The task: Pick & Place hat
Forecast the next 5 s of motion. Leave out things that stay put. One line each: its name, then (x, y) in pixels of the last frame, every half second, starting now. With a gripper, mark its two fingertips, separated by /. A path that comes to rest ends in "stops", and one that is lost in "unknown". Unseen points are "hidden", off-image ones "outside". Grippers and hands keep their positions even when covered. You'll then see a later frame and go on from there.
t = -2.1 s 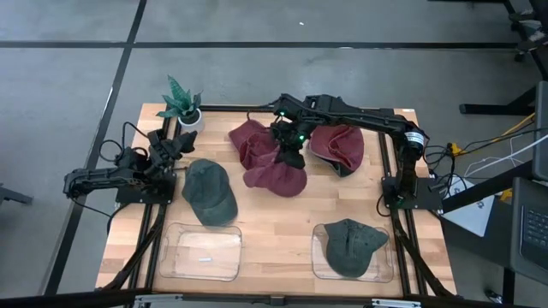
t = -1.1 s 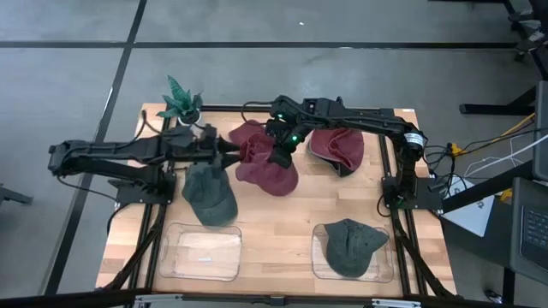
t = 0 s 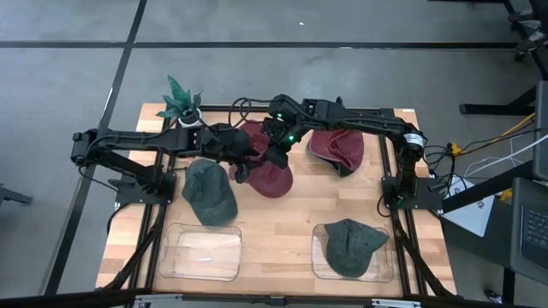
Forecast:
maroon baseball cap: (264, 175) (261, 172) (252, 185) (239, 201) (219, 220) (208, 236) (200, 248) (201, 244) (204, 247) (203, 244) (207, 243)
robot's left gripper: (260, 155)/(262, 164) (258, 166)/(258, 166) (250, 177)/(250, 177) (235, 182)/(235, 182) (213, 209)/(213, 209) (202, 238)/(202, 238) (197, 248)/(197, 248) (201, 245)/(201, 245) (206, 243)/(206, 243) (202, 226)/(202, 226) (204, 228)/(204, 228)
robot's right gripper: (262, 159)/(262, 159) (261, 159)/(261, 158) (278, 163)/(278, 158) (291, 154)/(291, 148) (298, 153)/(298, 147) (299, 152)/(299, 146) (299, 151)/(299, 145) (299, 151)/(298, 144) (299, 141)/(300, 133) (299, 141)/(300, 133) (293, 150)/(291, 143)

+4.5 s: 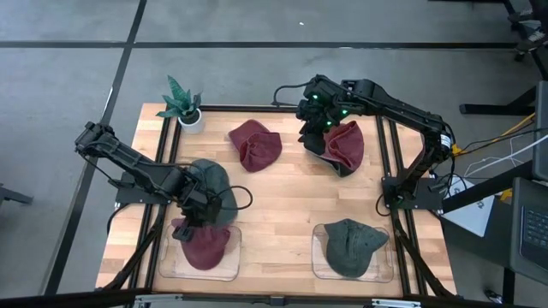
robot's left gripper: (202, 226)/(202, 226) (204, 228)/(204, 228) (209, 228)/(209, 228) (207, 229)/(207, 230) (209, 224)/(206, 232) (208, 225)/(205, 234) (213, 211)/(211, 220) (219, 176)/(217, 187) (227, 157)/(226, 168) (263, 147)/(265, 156) (267, 157)/(268, 168)
robot's right gripper: (299, 141)/(300, 133) (293, 150)/(291, 143) (292, 157)/(286, 150) (291, 156)/(286, 149) (292, 157)/(287, 150) (293, 155)/(288, 149) (293, 155)/(288, 148) (285, 141)/(285, 133) (280, 133)/(281, 126) (290, 134)/(293, 128) (298, 137)/(300, 130)

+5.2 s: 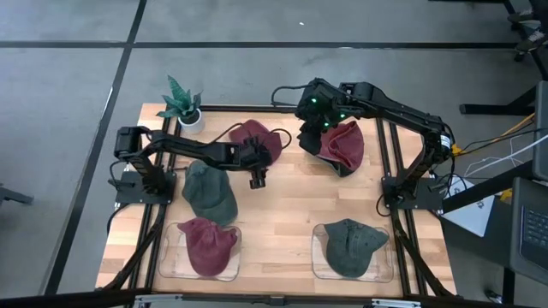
maroon baseball cap: (256, 145) (256, 145) (256, 145) (256, 146) (256, 146) (259, 155) (263, 164) (259, 164) (256, 164) (252, 164) (250, 166)
robot's left gripper: (266, 156)/(268, 169) (268, 157)/(271, 170) (268, 153)/(273, 166) (268, 159)/(271, 164) (268, 163)/(269, 165) (272, 169)/(272, 170) (274, 172)/(275, 173) (270, 162)/(270, 163) (266, 155)/(266, 156) (254, 153)/(254, 154) (252, 149)/(251, 150)
robot's right gripper: (298, 138)/(301, 130) (303, 135)/(305, 127) (306, 137)/(307, 129) (306, 137)/(307, 129) (306, 137)/(307, 129) (306, 137)/(307, 129) (305, 141)/(306, 133) (305, 141)/(306, 133) (290, 141)/(289, 133) (299, 147)/(297, 139) (324, 145)/(324, 136)

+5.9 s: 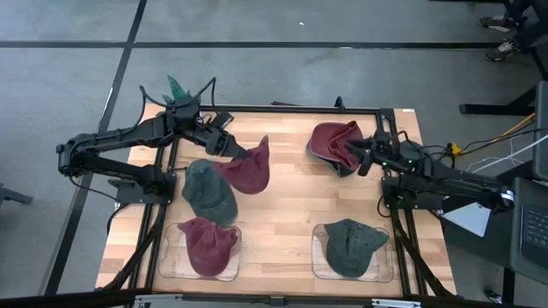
maroon baseball cap: (245, 168) (244, 175) (244, 177) (240, 185) (234, 199) (227, 212) (228, 228) (205, 249) stops
robot's left gripper: (250, 156)/(250, 156) (251, 164)/(251, 164) (253, 161)/(253, 161) (248, 171)/(247, 171) (227, 182)/(226, 182) (218, 204)/(216, 204) (224, 227)/(223, 227) (202, 253)/(201, 253) (194, 263)/(193, 264) (204, 261)/(203, 262) (204, 260)/(203, 261)
robot's right gripper: (343, 145)/(346, 141) (340, 154)/(343, 149) (339, 158)/(342, 152) (337, 165)/(339, 160) stops

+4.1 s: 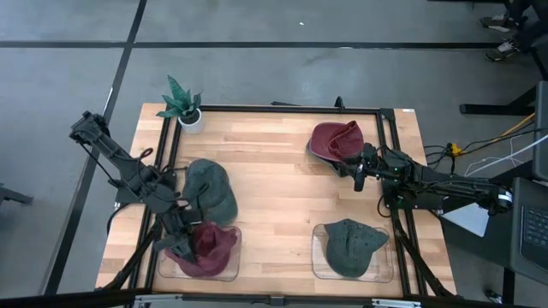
robot's left gripper: (196, 262)/(195, 263) (204, 261)/(203, 262) (204, 259)/(203, 260) (206, 246)/(205, 247) (207, 236)/(205, 242) (209, 232)/(204, 244) (215, 222)/(210, 233) (233, 177)/(233, 189) (239, 160)/(241, 170) (237, 154)/(241, 163) (246, 154)/(249, 163)

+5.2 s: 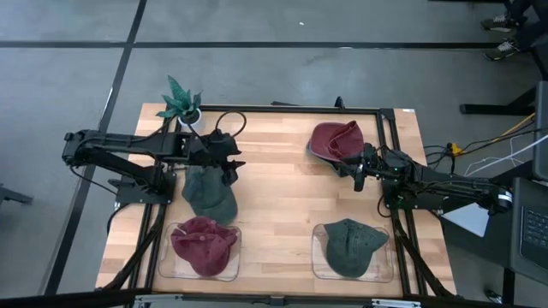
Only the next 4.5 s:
dark green baseball cap: (210, 192) (210, 192) (210, 192) (210, 192) (210, 192) (210, 192) (210, 192) (211, 193) (221, 198) (234, 201)
robot's left gripper: (242, 154)/(245, 163) (213, 162)/(218, 170) (207, 162)/(212, 172) (193, 165)/(200, 178) (197, 163)/(203, 178) (199, 162)/(204, 177) (199, 165)/(204, 177) (205, 176)/(205, 177) (220, 178)/(220, 179) (238, 184)/(238, 185)

